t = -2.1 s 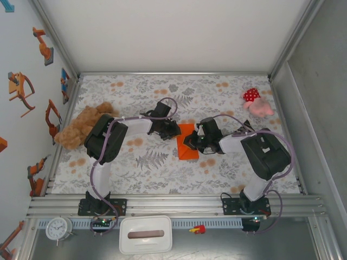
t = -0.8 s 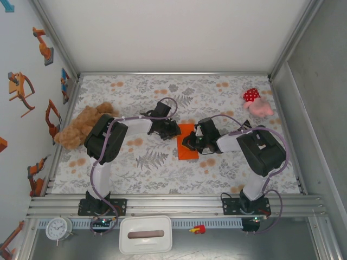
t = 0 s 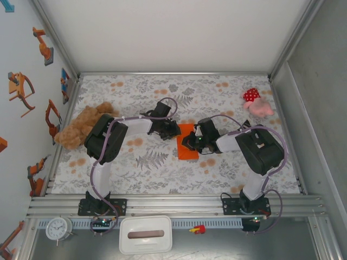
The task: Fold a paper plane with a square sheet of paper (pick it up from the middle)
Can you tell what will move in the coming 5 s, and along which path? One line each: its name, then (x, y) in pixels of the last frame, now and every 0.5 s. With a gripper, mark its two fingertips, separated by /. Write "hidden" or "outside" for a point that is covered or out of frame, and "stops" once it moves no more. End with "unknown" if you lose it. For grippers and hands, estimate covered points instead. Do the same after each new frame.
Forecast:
robot's left gripper: (179, 136)/(181, 135) (179, 136)/(181, 135) (179, 136)/(181, 135) (179, 136)/(181, 135) (173, 131)/(177, 129) (163, 127)/(168, 124) (168, 136)/(173, 133) (174, 137)/(177, 136) (178, 141)/(179, 141) stops

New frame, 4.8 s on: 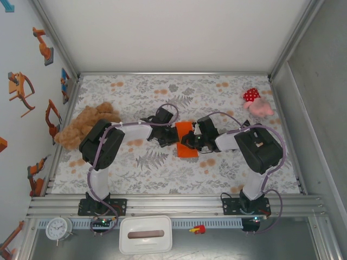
robot's left gripper: (178, 142)/(179, 142) (177, 142)/(178, 142) (177, 142)/(177, 142) (177, 142)/(177, 142) (177, 142)/(177, 142) (177, 142)/(177, 142) (177, 141)/(178, 141) (178, 141)/(178, 141) (184, 141)/(184, 141) (185, 147)/(185, 147) (185, 148)/(185, 148)
robot's right gripper: (180, 143)/(181, 143) (183, 143)/(183, 143) (187, 144)/(187, 144) (191, 142)/(191, 142) (189, 138)/(189, 138) (196, 138)/(196, 138) (188, 137)/(188, 137) (186, 142)/(186, 142) stops

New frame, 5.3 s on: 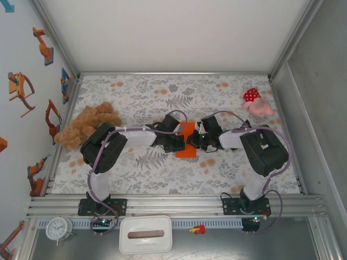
robot's left gripper: (185, 150)/(185, 149) (179, 155)/(179, 155) (177, 153)/(177, 153) (181, 151)/(181, 151) (181, 151)/(181, 151) (180, 151)/(180, 151) (182, 140)/(186, 139) (179, 141)/(182, 139) stops
robot's right gripper: (186, 143)/(186, 143) (187, 143)/(187, 143) (186, 143)/(187, 143) (187, 142)/(187, 142) (183, 144)/(183, 144) (196, 138)/(196, 138) (198, 135)/(201, 137) (191, 141)/(195, 144) (189, 144)/(193, 147) (188, 142)/(190, 144) (187, 138)/(188, 140)

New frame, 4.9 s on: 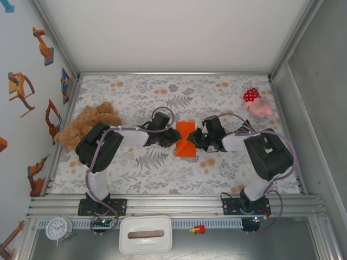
orange folded paper: (186, 139) (186, 139) (184, 131) (179, 114) (178, 112) (178, 114) (177, 117) (161, 115) (150, 116) (158, 132) (162, 133)
robot's left gripper: (178, 141)/(181, 139) (176, 141)/(181, 138) (158, 136)/(169, 128) (169, 127)/(177, 121) (175, 121)/(179, 118) (176, 121)/(178, 120) (173, 122)/(173, 122) (152, 119)/(153, 119) (149, 123)/(150, 124) (167, 139)/(173, 140) (153, 130)/(170, 127)
robot's right gripper: (187, 139)/(188, 141) (187, 139)/(187, 140) (187, 127)/(187, 127) (183, 113)/(183, 113) (183, 110)/(183, 110) (185, 110)/(185, 110) (198, 114)/(204, 119) (209, 116)/(219, 121) (217, 119)/(228, 124) (222, 121)/(234, 127) (203, 128)/(215, 133)

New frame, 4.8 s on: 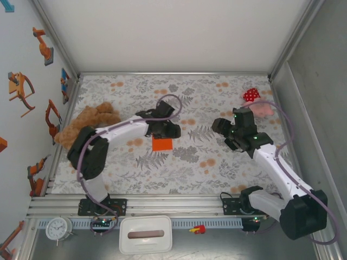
orange folded paper: (162, 133) (162, 133) (162, 133) (165, 135) (179, 140) stops
robot's left gripper: (166, 135)/(178, 135) (134, 132)/(151, 127) (129, 136)/(145, 130) (132, 138)/(148, 132) (151, 143)/(164, 138) (164, 148)/(171, 144) (169, 153)/(174, 150) (172, 150)/(175, 148) (173, 146)/(176, 144) (174, 144)/(175, 144) (175, 143)/(175, 143)
robot's right gripper: (215, 124)/(226, 129) (176, 135)/(188, 137) (159, 135)/(169, 137) (163, 138)/(172, 140) (179, 137)/(185, 140) (182, 140)/(187, 143) (183, 139)/(188, 142) (183, 139)/(188, 142) (183, 141)/(188, 143) (184, 141)/(189, 143) (185, 143)/(193, 142)

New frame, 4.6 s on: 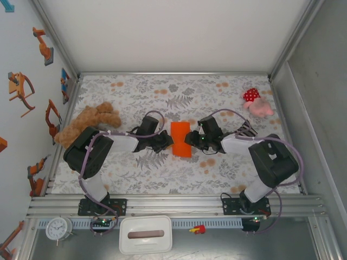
orange folded paper: (181, 139) (181, 139) (182, 139) (181, 139) (181, 139) (180, 141) (179, 143) (178, 145) stops
robot's left gripper: (174, 144)/(174, 144) (175, 142)/(175, 142) (175, 142)/(175, 142) (175, 142)/(175, 142) (175, 142)/(175, 142) (170, 140)/(172, 138) (165, 134)/(168, 131) (175, 135)/(177, 134) stops
robot's right gripper: (185, 140)/(190, 142) (183, 148)/(192, 145) (175, 156)/(184, 149) (178, 149)/(184, 145) (177, 150)/(181, 147) (178, 148)/(178, 148) (175, 154)/(175, 154) (174, 157)/(174, 157) (179, 153)/(179, 153) (182, 152)/(182, 152) (182, 152)/(182, 152)

